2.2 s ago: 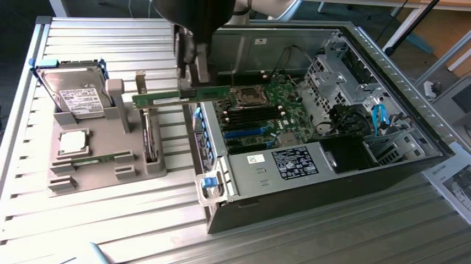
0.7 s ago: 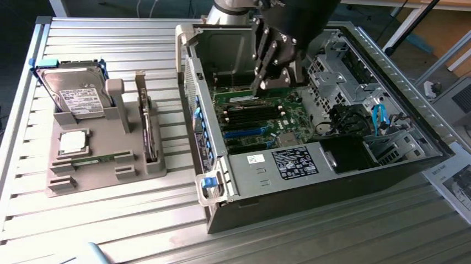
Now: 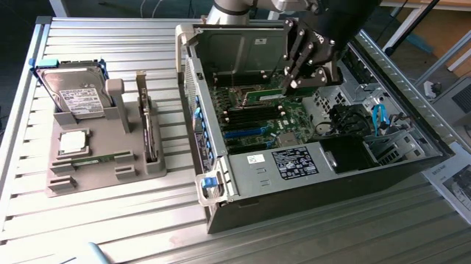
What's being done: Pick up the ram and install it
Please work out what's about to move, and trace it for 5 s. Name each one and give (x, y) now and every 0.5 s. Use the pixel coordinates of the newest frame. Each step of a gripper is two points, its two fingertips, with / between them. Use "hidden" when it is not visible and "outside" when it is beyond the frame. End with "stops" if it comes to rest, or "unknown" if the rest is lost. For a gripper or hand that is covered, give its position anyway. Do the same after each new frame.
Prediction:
green RAM stick: (281, 94) (297, 93) (308, 89) (317, 84) (313, 76) (308, 69) (304, 65) (300, 67) (297, 71) (293, 75) (288, 79)
black two-finger gripper: (286, 94)/(285, 89) (302, 93)/(300, 88) (313, 89)/(311, 85) (321, 84)/(319, 79) (316, 76)/(315, 72) (312, 68)/(310, 65) (308, 65)/(306, 61) (304, 67)/(302, 63) (300, 70)/(299, 67) (296, 74)/(295, 71) (292, 78)/(290, 75)

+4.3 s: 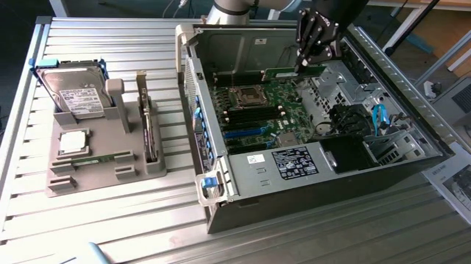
green RAM stick: (294, 73) (290, 77) (286, 81) (282, 85) (278, 92) (274, 96) (270, 101) (266, 105) (261, 109) (259, 111) (258, 112)
black two-finger gripper: (298, 73)/(297, 69) (294, 77)/(292, 73) (289, 81)/(288, 77) (285, 85)/(284, 81) (281, 91)/(280, 87) (277, 96)/(276, 92) (273, 100)/(271, 96) (268, 104)/(267, 100) (263, 108)/(262, 104) (262, 110)/(261, 106) (261, 111)/(260, 107)

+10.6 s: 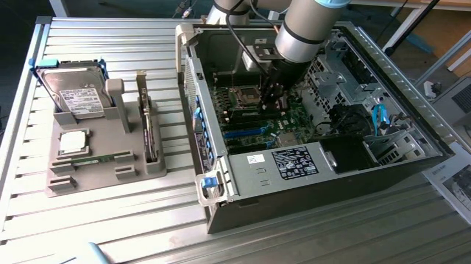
black two-finger gripper: (262, 112)/(261, 109) (262, 112)/(261, 109) (262, 112)/(261, 109) (261, 112)/(261, 109) (261, 113)/(261, 109) (261, 113)/(260, 110) (261, 114)/(260, 110) (261, 115)/(260, 109) (264, 110)/(262, 103) (267, 103)/(264, 95) (269, 99)/(266, 92)

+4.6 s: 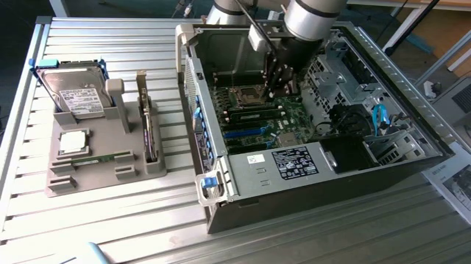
black two-finger gripper: (268, 101)/(265, 94) (269, 98)/(266, 91) (270, 95)/(267, 88) (272, 93)/(269, 86) (276, 93)/(273, 87) (280, 94)/(277, 89) (284, 95)/(282, 90) (288, 95)/(286, 91) (288, 98)/(286, 94) (286, 101)/(285, 97) (285, 104)/(283, 100)

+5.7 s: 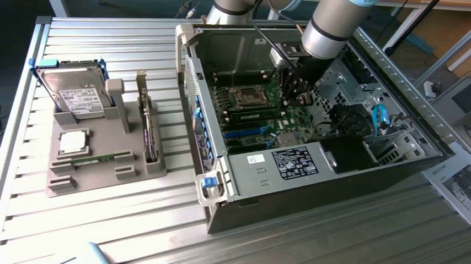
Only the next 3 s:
black two-finger gripper: (283, 109)/(281, 105) (281, 107)/(279, 103) (279, 105)/(278, 101) (277, 103)/(276, 99) (266, 105)/(265, 101) (254, 107)/(253, 103) (243, 109)/(242, 105)

